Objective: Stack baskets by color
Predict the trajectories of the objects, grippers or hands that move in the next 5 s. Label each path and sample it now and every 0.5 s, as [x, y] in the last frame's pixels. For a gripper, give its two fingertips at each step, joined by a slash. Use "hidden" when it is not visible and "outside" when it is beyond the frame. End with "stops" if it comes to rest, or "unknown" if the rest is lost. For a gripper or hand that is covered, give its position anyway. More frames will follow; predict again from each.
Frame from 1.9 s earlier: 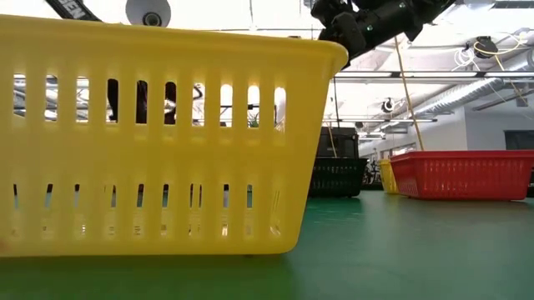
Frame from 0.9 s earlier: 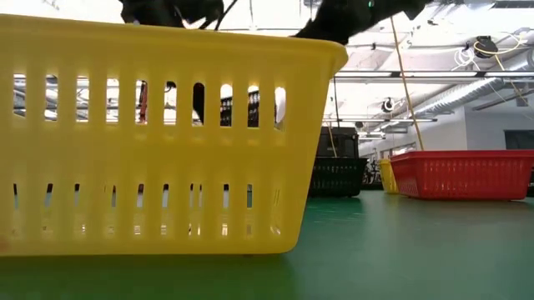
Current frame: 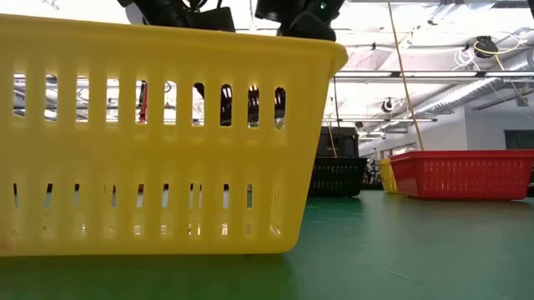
black plastic basket: [249, 117] [271, 114] [298, 117] [315, 139] [317, 152] [316, 169] [316, 173] stops
yellow plastic basket: [154, 138] [154, 138] [154, 138] [154, 138] [154, 138] [154, 138] [154, 138] [154, 138] [154, 138] [169, 133] [239, 106]
robot's left gripper: [227, 105]/[227, 105] [236, 84]/[236, 83] [219, 36]/[220, 28] [228, 8]/outside [232, 44]/[236, 30] [222, 61]/[226, 46] [224, 57]/[225, 37] [215, 14]/outside [201, 8]/outside outside [177, 0]/outside
robot's right gripper: [273, 90]/[270, 90] [293, 100]/[293, 100] [329, 111]/[329, 111] [340, 137]/[340, 137] [341, 148]/[341, 148] [333, 145]/[331, 145] [336, 86]/[328, 97] [296, 16]/[282, 41] [245, 88]/[241, 104] [248, 147]/[247, 153] [272, 176]/[272, 176]

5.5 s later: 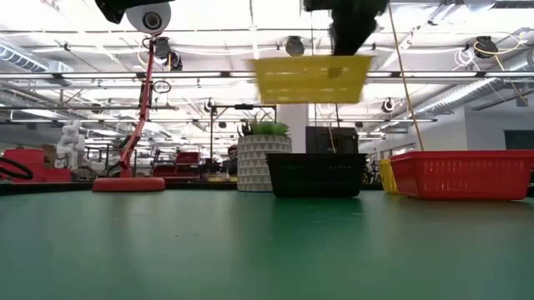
yellow plastic basket: [310, 79] [371, 115] [408, 146] [412, 169] [412, 173] stops
red plastic basket: hidden hidden hidden hidden hidden hidden hidden hidden hidden [177, 158] [205, 163]
robot's left gripper: outside [174, 1]/outside [173, 4]/outside [176, 9]/outside [163, 15]/outside [82, 44]/[61, 9] outside outside [64, 175]/[63, 175] [195, 161]/[195, 161] [258, 117]/[260, 110]
robot's right gripper: [330, 82]/[330, 82] [394, 80]/[394, 80] [430, 140]/[430, 140] [428, 146]/[427, 145] [422, 137]/[424, 131] [399, 104]/[399, 109] [355, 77]/[352, 89] [342, 83]/[340, 96] [341, 80]/[338, 93] stops

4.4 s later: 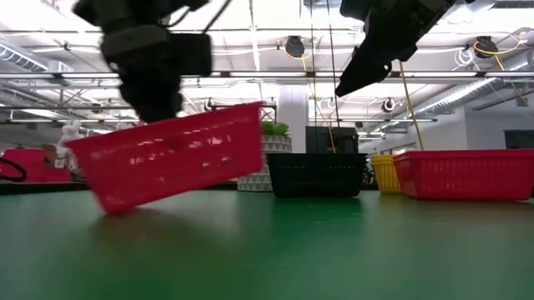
red plastic basket: [172, 157] [199, 162] [227, 167] [249, 172] [255, 171] [304, 149] [412, 88] [455, 131] [467, 142] [472, 140] [476, 158]
robot's left gripper: [181, 158]/[181, 158] [258, 128]/[260, 123] [222, 80]/[223, 70] [193, 87]/[192, 76] [193, 67]/[193, 56] [189, 62]/[188, 50] [188, 61]/[186, 50] [189, 61]/[186, 50] [189, 62]/[186, 50] [188, 63]/[186, 51] [188, 68]/[186, 57]
robot's right gripper: [341, 79]/[337, 91] [342, 80]/[338, 92] [341, 27]/[328, 51] [296, 54]/[281, 79] [300, 167]/[290, 165] [321, 161]/[321, 161] [432, 92]/[432, 92] [483, 155]/[483, 155] [467, 143]/[461, 144] [475, 131]/[467, 137] [458, 139]/[452, 142]

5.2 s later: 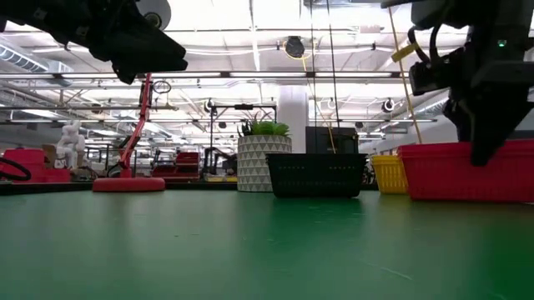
yellow plastic basket: [412, 173] [412, 173] [409, 173] [402, 174] [399, 174] stops
yellow plastic basket: [413, 177] [413, 177] [409, 177] [402, 177] [399, 178] stops
red plastic basket: [477, 169] [477, 169] [450, 171] [436, 171] stops
red plastic basket: [477, 175] [477, 175] [450, 176] [436, 175] stops
robot's left gripper: [188, 68]/[186, 57] [188, 69]/[186, 58] [188, 69]/[186, 58] [188, 70]/[186, 59] [187, 72]/[185, 61] [187, 73]/[185, 62] [189, 74]/[188, 63] [185, 83]/[184, 74] [181, 86]/[179, 76] [176, 86]/[173, 76] [174, 86]/[171, 75]
robot's right gripper: [473, 160]/[464, 160] [457, 141]/[451, 143] [463, 169]/[452, 158] [443, 164]/[442, 154] [443, 153]/[447, 146] [367, 104]/[365, 111] [294, 157]/[294, 156] [295, 192]/[297, 185] [331, 187]/[333, 184] [284, 161]/[285, 160] [329, 172]/[331, 169]

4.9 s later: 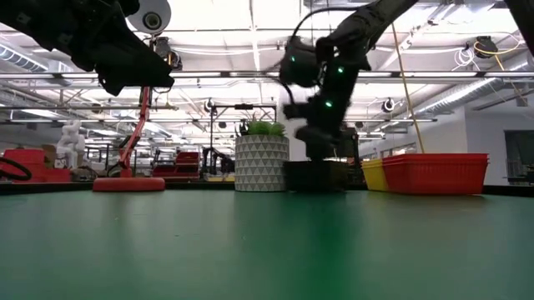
black plastic basket: [315, 175] [326, 175] stops
black plastic basket: [315, 178] [326, 178] stops
robot's left gripper: [175, 86]/[173, 75] [164, 82]/[160, 69] [163, 78]/[159, 67] [161, 87]/[161, 87] [137, 107]/[137, 107] [138, 107]/[138, 106] [132, 104]/[132, 104] [128, 90]/[127, 90] stops
robot's right gripper: [306, 168]/[309, 166] [343, 149]/[346, 146] [324, 124]/[326, 124] [362, 109]/[362, 109] [387, 99]/[387, 99] [392, 84]/[392, 84] [406, 89]/[406, 89] [410, 85]/[410, 85] [411, 77]/[411, 77] stops

